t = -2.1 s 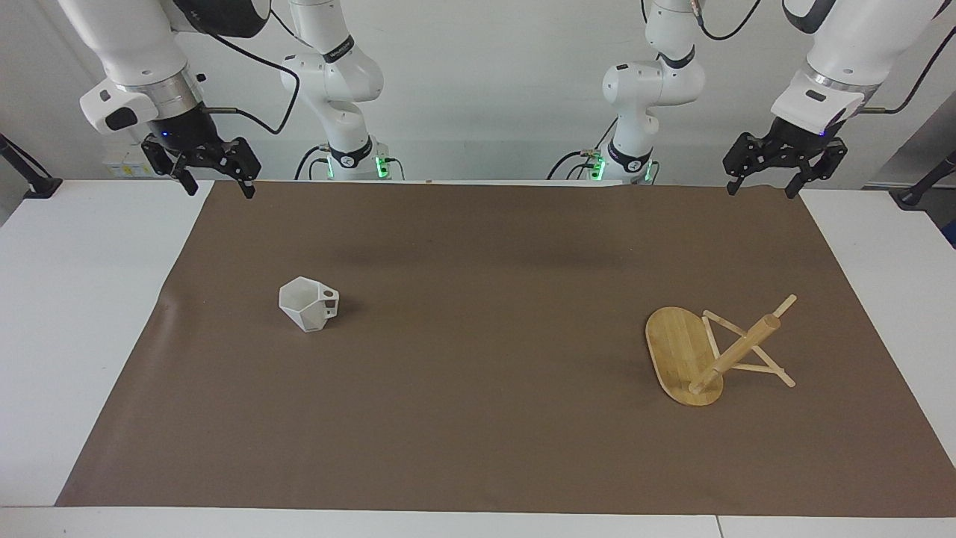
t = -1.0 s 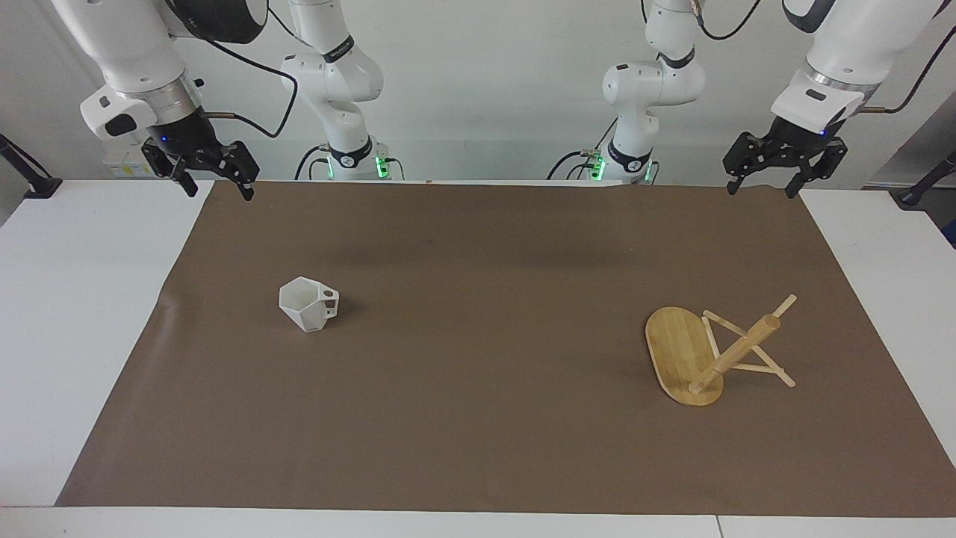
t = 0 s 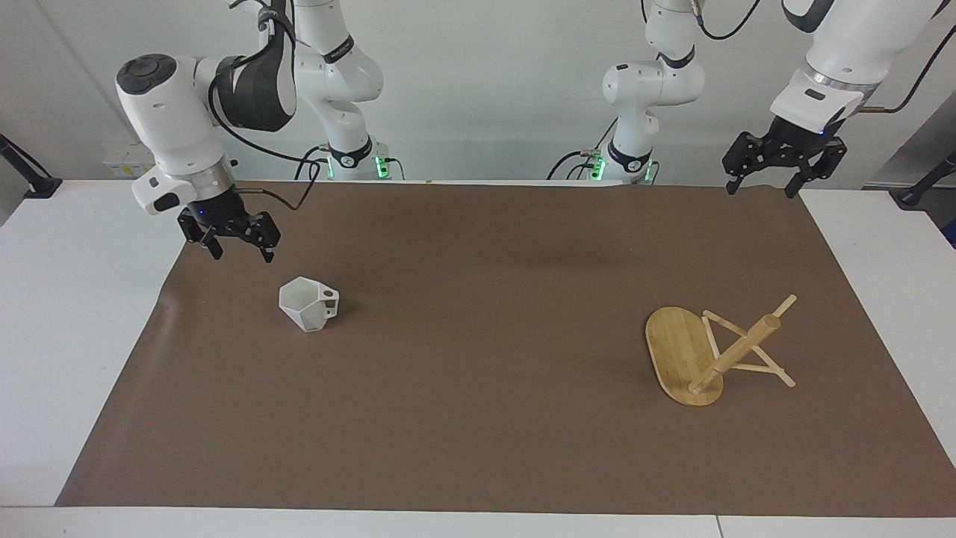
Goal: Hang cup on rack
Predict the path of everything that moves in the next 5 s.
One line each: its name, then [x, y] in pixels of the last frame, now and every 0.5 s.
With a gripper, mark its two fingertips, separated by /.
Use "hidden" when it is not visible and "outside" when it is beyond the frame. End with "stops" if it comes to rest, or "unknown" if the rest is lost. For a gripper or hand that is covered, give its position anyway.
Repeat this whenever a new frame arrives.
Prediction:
white hexagonal cup: [308, 303] [308, 303] [308, 303] [307, 303] [305, 304] [310, 303] [340, 297] [417, 276] [521, 231] [589, 194] [618, 170]
robot's left gripper: [734, 190]/[790, 191] [735, 190]/[791, 191] [735, 190]/[791, 191] [735, 190]/[791, 191] [735, 190]/[791, 191] [738, 189]/[793, 190] [744, 190]/[800, 191] [725, 205]/[780, 215] [690, 215]/[740, 236] [676, 210]/[721, 240] [665, 197]/[697, 232]
robot's right gripper: [221, 256]/[268, 259] [240, 295]/[284, 297] [252, 302]/[295, 301] [260, 301]/[297, 301] [277, 303]/[283, 303] [283, 301]/[285, 301] [306, 294]/[308, 294] [388, 277]/[390, 277] [490, 238]/[492, 237] [565, 205]/[566, 203] [593, 177]/[595, 176]

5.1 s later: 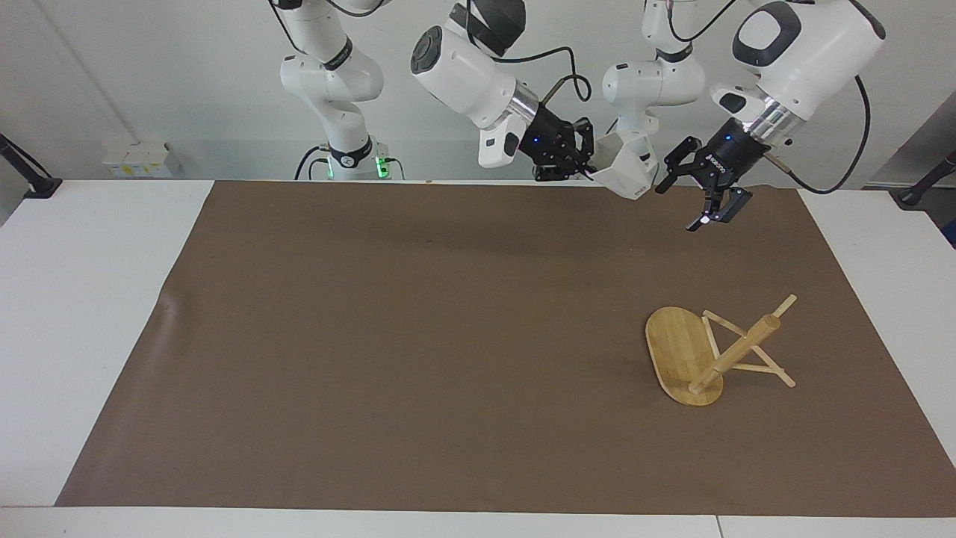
white hexagonal cup: [623, 164] [621, 169] [618, 178] [617, 179] [616, 180] [615, 181] [612, 181] [609, 181] [606, 181] [609, 183] [618, 191]
robot's left gripper: [662, 192]/[691, 228] [655, 176]/[679, 213] [639, 172]/[661, 209] [619, 181]/[643, 216] [615, 181]/[641, 215] [616, 187]/[636, 214] [616, 188]/[635, 215] [612, 189]/[629, 213] [612, 189]/[629, 214] [613, 189]/[631, 214] [620, 197]/[641, 222]
robot's right gripper: [594, 176]/[596, 175] [592, 179]/[593, 178] [589, 190]/[591, 188] [589, 190]/[591, 188] [588, 191]/[590, 190] [588, 192]/[589, 190] [587, 192]/[589, 191] [584, 195]/[595, 185] [571, 201]/[603, 173] [557, 210]/[596, 177] [475, 224]/[515, 195]

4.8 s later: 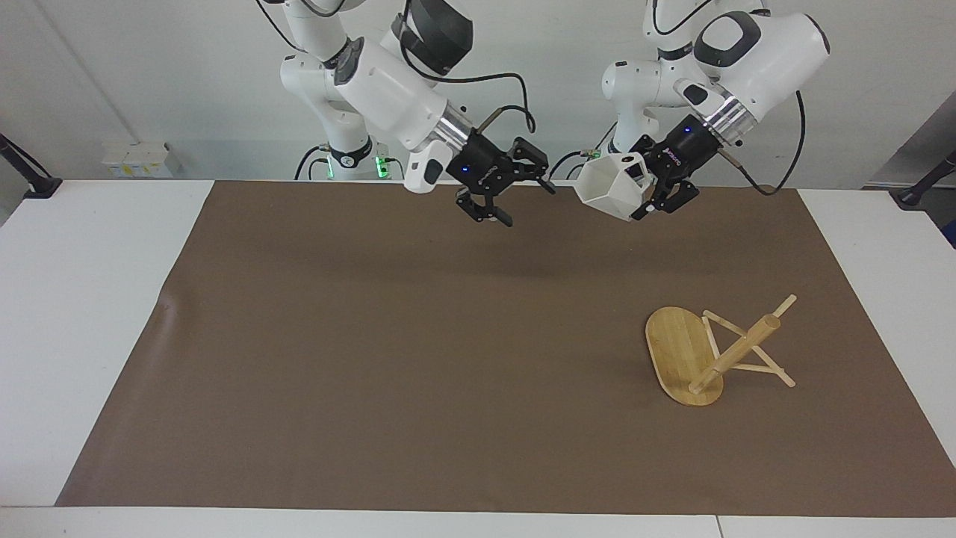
white hexagonal cup: [612, 185] [629, 203] [640, 236] [645, 281] [659, 311] [675, 325] [695, 335] [702, 338] [706, 335] [709, 336] [711, 351]
robot's left gripper: [617, 193]/[636, 218] [629, 207]/[655, 230] [636, 231]/[666, 252] [640, 271]/[671, 289] [649, 295]/[683, 311] [661, 307]/[696, 321] [670, 317]/[704, 327] [671, 320]/[702, 325] [673, 319]/[699, 319] [676, 320]/[698, 318] [669, 315]/[699, 313]
robot's right gripper: [508, 222]/[548, 192] [394, 239]/[438, 217] [268, 247]/[318, 242] [212, 236]/[261, 235] [196, 207]/[248, 204] [181, 194]/[235, 194] [181, 195]/[236, 195] [174, 196]/[227, 197] [172, 197]/[225, 198] [160, 195]/[216, 200] [160, 195]/[216, 200]

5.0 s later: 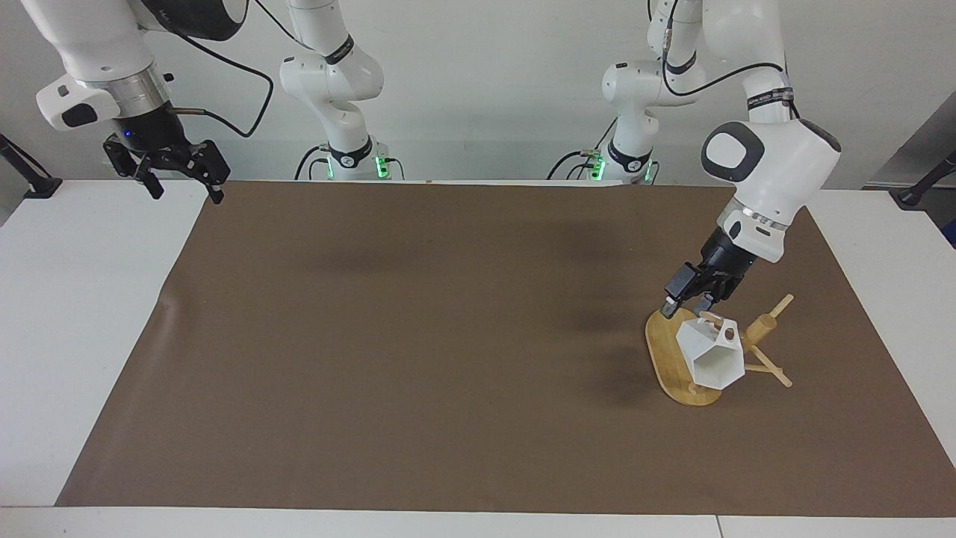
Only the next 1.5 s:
robot's left gripper: [669, 315]/[699, 313] [669, 295]/[704, 294] [688, 243]/[734, 243] [710, 196]/[763, 197]

